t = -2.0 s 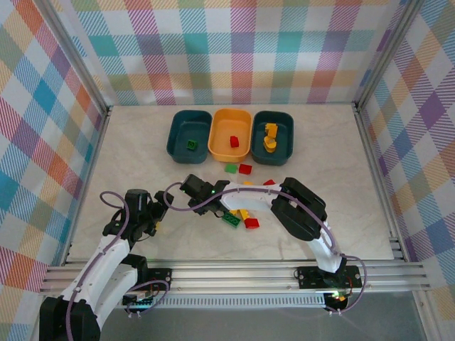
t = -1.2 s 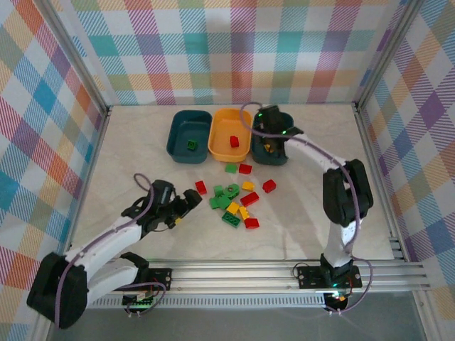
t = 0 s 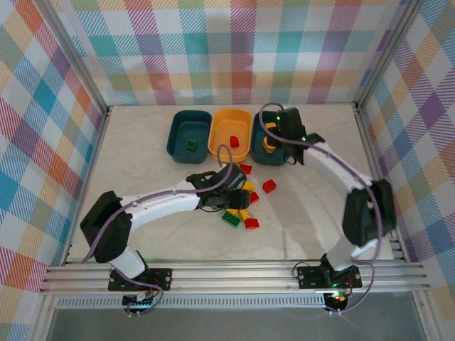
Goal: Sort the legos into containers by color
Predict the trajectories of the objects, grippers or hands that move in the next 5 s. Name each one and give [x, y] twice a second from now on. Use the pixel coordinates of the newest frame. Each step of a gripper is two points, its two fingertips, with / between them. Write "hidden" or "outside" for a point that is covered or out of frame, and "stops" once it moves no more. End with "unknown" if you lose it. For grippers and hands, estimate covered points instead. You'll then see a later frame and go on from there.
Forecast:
yellow square brick: [233, 208] hidden hidden hidden hidden hidden hidden hidden [274, 154] stops
robot's left gripper: [230, 199]/[245, 201] [230, 206]/[243, 210] [226, 207]/[239, 211] [227, 204]/[239, 208] [228, 205]/[239, 209] [235, 196]/[242, 198] [256, 142]/[263, 143] [269, 148]/[277, 149] [266, 147]/[278, 148] [181, 167]/[201, 158] [162, 218]/[179, 203]
robot's right gripper: [274, 134]/[288, 134] [280, 171]/[294, 173] [278, 169]/[292, 170] [278, 169]/[292, 171] [278, 169]/[292, 171] [280, 170]/[296, 172] [301, 172]/[321, 184] [301, 169]/[321, 182] [296, 168]/[313, 178] [248, 181]/[268, 181] [239, 206]/[252, 206]

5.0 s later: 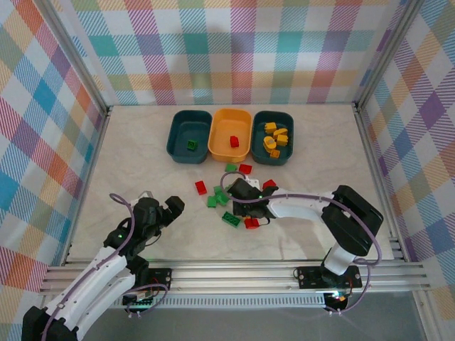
long yellow brick: hidden [245, 214] hidden [276, 145] hidden [282, 149] stops
robot's left gripper: [162, 218]/[179, 203] [165, 219]/[183, 204] [176, 216]/[194, 203] [203, 213]/[224, 206] [231, 216]/[252, 211] [243, 224]/[263, 219] [245, 226]/[260, 223] [249, 221]/[257, 220] [249, 212]/[255, 211] [218, 139]/[222, 137] [224, 136]/[229, 134]
robot's right gripper: [239, 206]/[251, 206] [242, 205]/[247, 205] [263, 150]/[268, 151] [275, 134]/[284, 135] [275, 149]/[291, 151] [289, 169]/[306, 173] stops

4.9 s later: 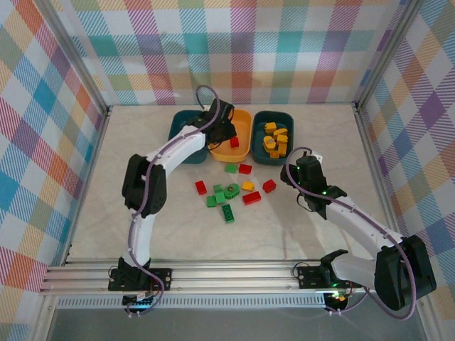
small green brick: [218, 190] hidden hidden hidden hidden hidden hidden hidden hidden hidden [203, 135]
robot's left gripper: [224, 133]/[228, 131] [219, 140]/[232, 136] [214, 172]/[230, 170] [209, 192]/[223, 190] [213, 192]/[224, 190] [213, 188]/[224, 187] [214, 188]/[221, 187] [206, 166]/[213, 165] [185, 136]/[191, 134] [189, 140]/[201, 136] [216, 182]/[230, 179]

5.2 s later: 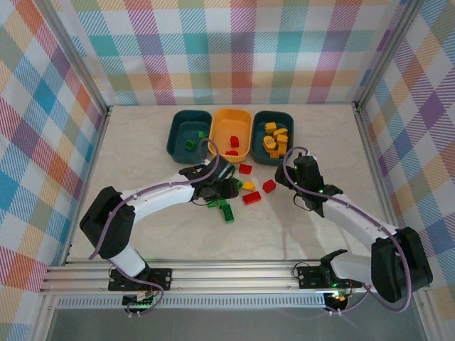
green square brick: [221, 200] hidden hidden hidden hidden hidden hidden [200, 139] stops
robot's left gripper: [217, 193]/[233, 191] [216, 201]/[230, 198] [219, 202]/[229, 201] [223, 196]/[230, 196] [183, 142]/[189, 139] [190, 138]/[200, 133] [201, 160]/[217, 154] [223, 210]/[240, 208] [224, 213]/[231, 212] [204, 166]/[211, 165] [189, 138]/[195, 136]

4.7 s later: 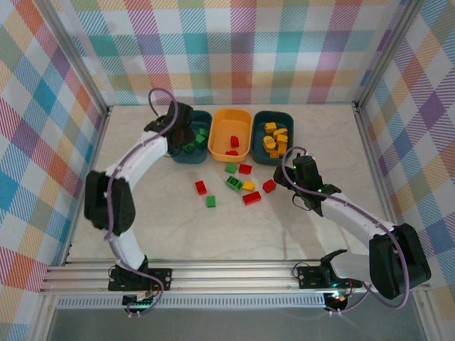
green rounded brick: [234, 183] [234, 183] [234, 183] hidden hidden hidden hidden hidden [193, 151] stops
robot's left gripper: [180, 141]/[187, 137] [188, 141]/[197, 137] [197, 154]/[215, 147] [172, 212]/[189, 203] [167, 210]/[185, 199] [157, 219]/[175, 206] [161, 226]/[178, 212] [173, 219]/[192, 208] [197, 205]/[216, 203] [207, 202]/[218, 202] [209, 198]/[216, 198]
robot's right gripper: [279, 171]/[294, 176] [278, 172]/[294, 177] [276, 173]/[291, 177] [226, 187]/[243, 178] [229, 189]/[238, 182] [209, 169]/[215, 164] [186, 146]/[194, 142] [198, 143]/[214, 135] [259, 180]/[277, 177] [265, 171]/[282, 171] [265, 171]/[283, 171]

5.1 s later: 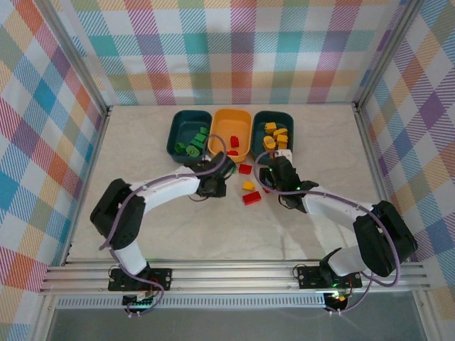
light green brick: [231, 168] [231, 168] [231, 168] hidden hidden hidden hidden hidden [186, 141] stops
robot's left gripper: [209, 190]/[217, 190] [184, 141]/[190, 138] [186, 142]/[197, 136] [221, 160]/[237, 158] [222, 170]/[236, 173] [224, 168]/[235, 171] [220, 172]/[228, 174] [176, 136]/[183, 132] [178, 143]/[192, 136] [193, 172]/[210, 165] [187, 207]/[205, 198]
robot's right gripper: [265, 171]/[283, 171] [266, 169]/[283, 170] [266, 169]/[284, 169] [270, 168]/[288, 170] [273, 168]/[291, 171] [273, 168]/[291, 171] [273, 168]/[291, 171] [272, 168]/[290, 171] [271, 168]/[289, 171] [259, 172]/[277, 173] [237, 180]/[255, 180]

